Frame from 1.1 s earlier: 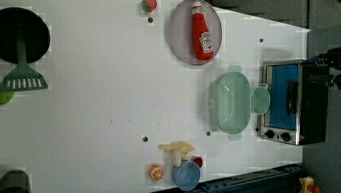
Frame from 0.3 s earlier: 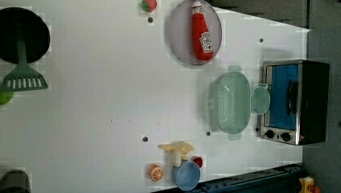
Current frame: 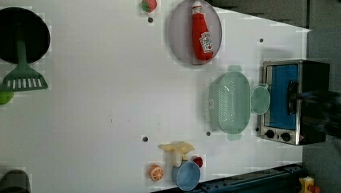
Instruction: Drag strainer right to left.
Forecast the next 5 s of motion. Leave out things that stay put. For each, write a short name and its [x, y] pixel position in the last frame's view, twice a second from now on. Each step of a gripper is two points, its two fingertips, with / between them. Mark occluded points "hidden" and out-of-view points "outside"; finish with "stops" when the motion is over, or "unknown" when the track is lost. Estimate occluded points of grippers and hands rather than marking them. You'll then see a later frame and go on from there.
green oval strainer: [230, 103] [230, 103] [230, 103] [226, 102] [218, 101] [202, 103] [185, 105] [171, 105] [159, 102] [147, 104] [142, 104]
black robot gripper: [292, 96]/[303, 122] [239, 95]/[247, 116] [223, 86]/[228, 108] [217, 88]/[220, 109] [207, 90]/[210, 111] [189, 92]/[192, 115] [171, 94]/[174, 119] [155, 93]/[157, 119] [141, 88]/[143, 115] [127, 88]/[129, 117] [132, 86]/[137, 115]

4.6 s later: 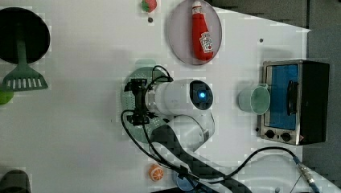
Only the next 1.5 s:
green oval strainer: [145, 104] [142, 104] [138, 104] [134, 104]
black robot gripper: [125, 89]/[127, 117] [133, 86]/[139, 114] [141, 83]/[150, 112] [149, 80]/[161, 109]

